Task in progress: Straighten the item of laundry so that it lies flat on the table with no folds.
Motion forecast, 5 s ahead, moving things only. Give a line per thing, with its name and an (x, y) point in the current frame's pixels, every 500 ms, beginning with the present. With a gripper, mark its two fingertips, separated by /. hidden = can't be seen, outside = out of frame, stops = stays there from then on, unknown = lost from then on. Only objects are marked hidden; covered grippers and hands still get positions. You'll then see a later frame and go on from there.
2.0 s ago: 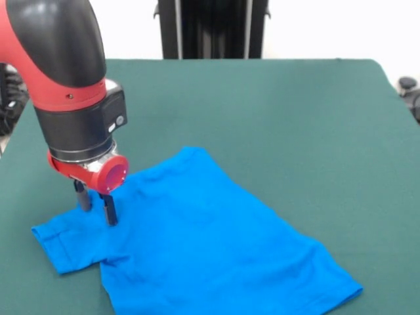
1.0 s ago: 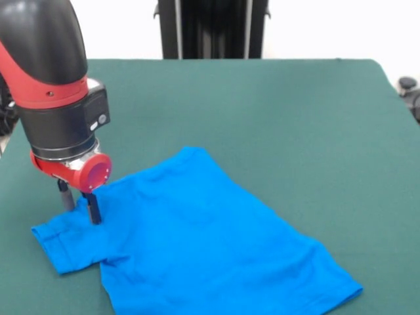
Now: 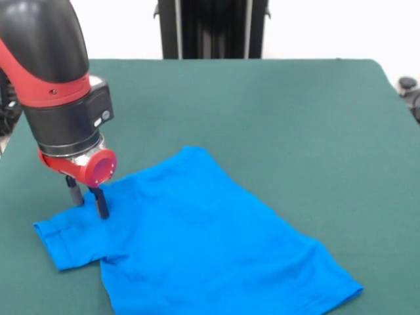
blue t-shirt: (190, 251) (190, 251) (190, 251) (190, 251) (190, 251) (190, 251) (190, 251) (190, 251) (187, 250) (182, 249) (182, 249)
gripper: (99, 216)/(82, 206) (98, 212)/(81, 202) (98, 212)/(81, 202) (95, 205)/(78, 196) (85, 197)/(68, 187) (89, 197)/(71, 188) (90, 202)/(72, 193) (88, 205)/(70, 196) (78, 203)/(71, 199) (74, 201)/(74, 201) (74, 201)/(74, 201)

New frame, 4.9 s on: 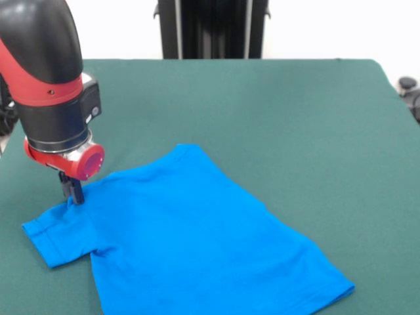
blue t-shirt: (182, 249) (182, 249) (182, 248) (180, 247) (175, 243) (167, 237) (164, 237) (163, 237) (162, 235) (162, 235) (159, 230)
gripper: (74, 201)/(74, 201) (74, 201)/(74, 201) (74, 200)/(74, 200) (74, 196)/(74, 196) (69, 181)/(69, 181) (56, 166)/(56, 166) (54, 168)/(54, 168) (52, 169)/(52, 169) (53, 168)/(53, 168) (65, 166)/(65, 166) (69, 154)/(69, 154)

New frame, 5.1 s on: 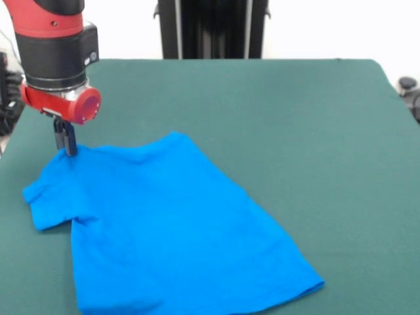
blue t-shirt: (158, 229) (156, 226) (154, 225) (152, 222) (121, 206) (95, 199) (90, 201) (89, 202) (85, 203) stops
gripper: (68, 152)/(68, 152) (68, 143)/(68, 143) (77, 141)/(77, 141) (74, 137)/(74, 137) (32, 130)/(32, 130) outside outside outside outside outside outside

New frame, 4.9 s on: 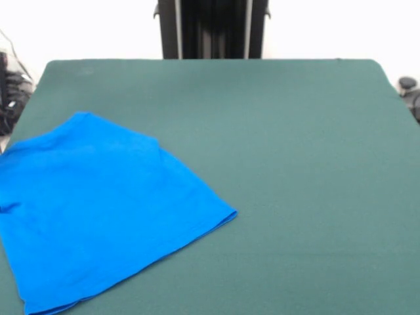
gripper: outside outside outside outside outside outside outside (7, 175)/outside (38, 181)/(16, 173) (56, 183)/(33, 175) (80, 176)/(58, 169)

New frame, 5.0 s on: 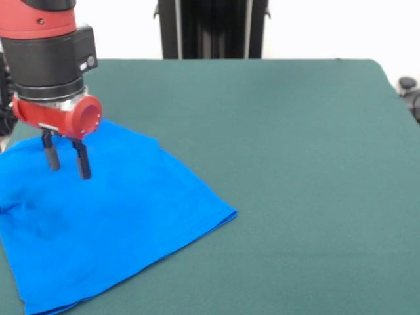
gripper: (80, 176)/(58, 169) (99, 167)/(78, 161) (90, 175)/(72, 169) (94, 178)/(76, 172) (102, 172)/(83, 166) (105, 162)/(85, 157) (110, 147)/(89, 142) (113, 138)/(92, 134) (111, 130)/(91, 126) (123, 110)/(103, 106) (136, 99)/(115, 96)

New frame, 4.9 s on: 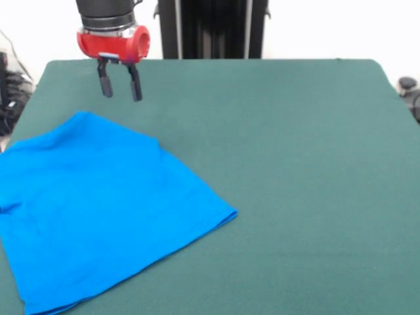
blue t-shirt: (85, 203) (85, 203) (85, 203) (85, 203) (85, 203) (88, 203) (90, 203) (90, 203) (90, 203) (93, 203) (94, 203)
gripper: (135, 99)/(114, 96) (133, 100)/(113, 96) (113, 106)/(91, 106) (106, 110)/(83, 115) (136, 119)/(115, 126) (162, 122)/(142, 132) (166, 126)/(146, 136) (166, 126)/(146, 137) (166, 126)/(146, 137) (164, 127)/(145, 137) (152, 137)/(152, 137)

